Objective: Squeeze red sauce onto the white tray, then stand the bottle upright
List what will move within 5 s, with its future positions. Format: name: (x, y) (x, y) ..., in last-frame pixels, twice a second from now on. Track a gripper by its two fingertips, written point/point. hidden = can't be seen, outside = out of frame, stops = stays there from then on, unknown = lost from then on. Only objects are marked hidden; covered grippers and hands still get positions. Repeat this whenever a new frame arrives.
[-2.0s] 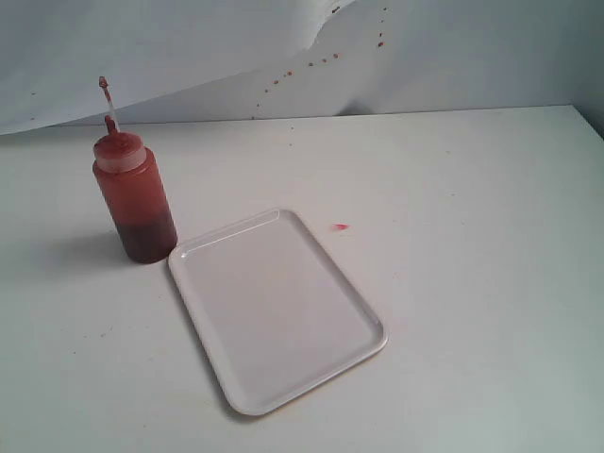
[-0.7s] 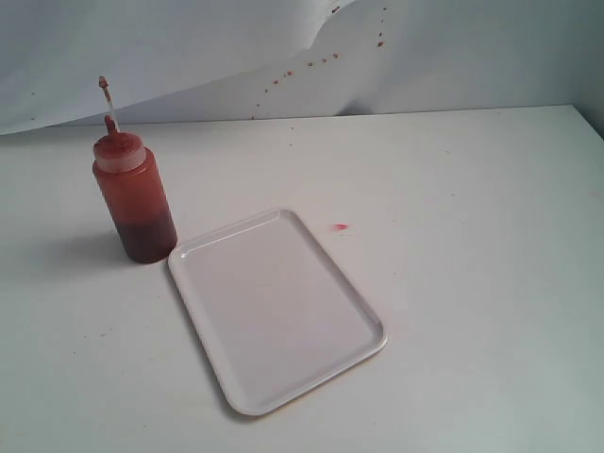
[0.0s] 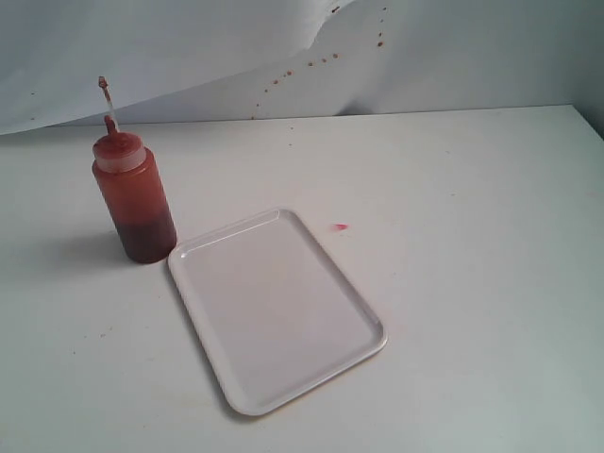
robot's left gripper: outside (38, 225)/(38, 225) (85, 247)/(85, 247) (92, 251)/(92, 251) (69, 232)/(69, 232) (104, 235)/(104, 235) (111, 245)/(111, 245) (73, 232)/(137, 255) (83, 247)/(147, 269) (96, 237)/(157, 258) (130, 212)/(182, 239)

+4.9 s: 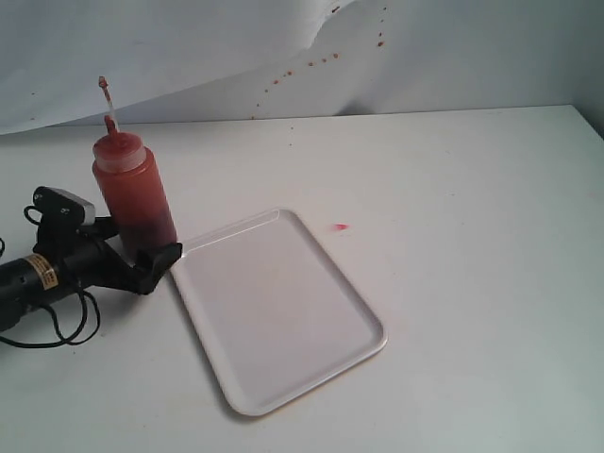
red sauce squeeze bottle: (134, 196) (134, 196) (135, 196) (137, 195) (138, 193) (144, 191) (118, 160) (102, 185) (115, 182) (168, 114) (210, 113)
robot's left gripper: (124, 225)/(177, 252) (140, 204)/(189, 226) (141, 202)/(190, 225) (150, 206)/(182, 221) (150, 205)/(182, 221) (154, 199)/(186, 221) (128, 164)/(165, 201) (123, 150)/(160, 211) (124, 185)/(159, 257) (161, 46)/(169, 127) (195, 32)/(163, 102)
robot's right gripper: outside outside outside outside outside outside outside outside outside outside (488, 148)/(488, 148)

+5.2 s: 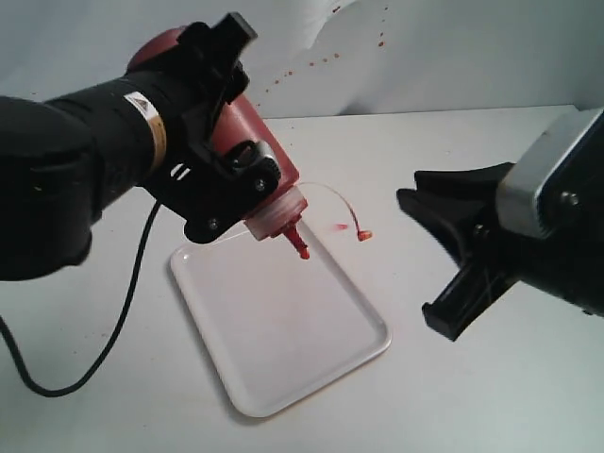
red sauce squeeze bottle: (225, 130) (236, 133) (245, 139) (252, 144) (253, 147) (253, 149) (254, 151) (254, 154) (255, 155) (239, 148) (212, 136)
robot's left gripper: (229, 62)/(181, 114) (249, 63)/(193, 103) (273, 76)/(215, 111) (269, 82)/(209, 113) (277, 94)/(216, 119) (277, 93)/(216, 119) (277, 97)/(216, 122) (276, 97)/(215, 122) (276, 97)/(215, 122) (276, 99)/(215, 124) (258, 91)/(204, 128)
robot's right gripper: (407, 197)/(422, 182) (300, 260)/(366, 181) (254, 206)/(317, 144) (235, 200)/(288, 154) (243, 193)/(281, 155) (243, 194)/(281, 155) (240, 197)/(285, 150) (241, 196)/(277, 157) (243, 197)/(279, 159) (236, 206)/(289, 157) (275, 183)/(339, 122)

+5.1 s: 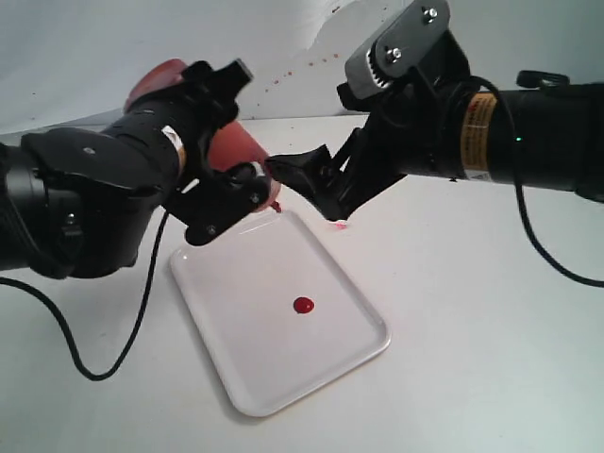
red sauce squeeze bottle: (207, 133) (162, 91) (137, 113) (111, 136) (86, 159) (128, 171) (141, 170) (122, 173) (121, 184) (130, 191) (126, 191)
robot's left gripper: (217, 87)/(168, 128) (100, 38)/(105, 114) outside/(40, 69) (23, 110)/(72, 137) (81, 179)/(117, 204) (110, 182)/(140, 212) (137, 178)/(167, 212) (134, 174)/(165, 208) (139, 201)/(170, 222) stops
robot's right gripper: (275, 166)/(342, 99) (320, 135)/(403, 65) (283, 127)/(365, 53) (280, 127)/(362, 52) (230, 169)/(295, 109) (216, 177)/(276, 149) (107, 147)/(183, 126) (86, 163)/(138, 134) (77, 198)/(151, 152) (122, 215)/(188, 153) (194, 204)/(267, 134)

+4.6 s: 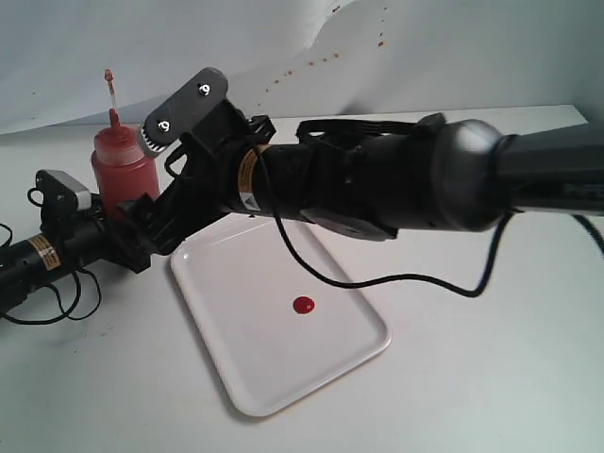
robot's left gripper: (140, 199)/(170, 219) (133, 194)/(175, 216) (129, 206)/(168, 236) (38, 184)/(72, 198) (14, 142)/(45, 157) outside outside outside outside outside outside
robot's right gripper: (131, 210)/(199, 147) (211, 203)/(284, 133) (275, 215)/(338, 137) (333, 171)/(406, 112) (390, 164)/(442, 138) (435, 191)/(435, 191) (462, 151)/(462, 151) outside stops

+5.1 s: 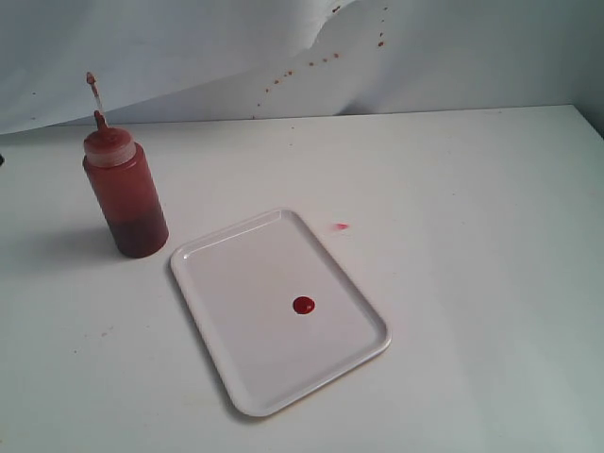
robot's left gripper: outside outside (12, 289)/(12, 289) outside outside outside outside outside outside outside outside

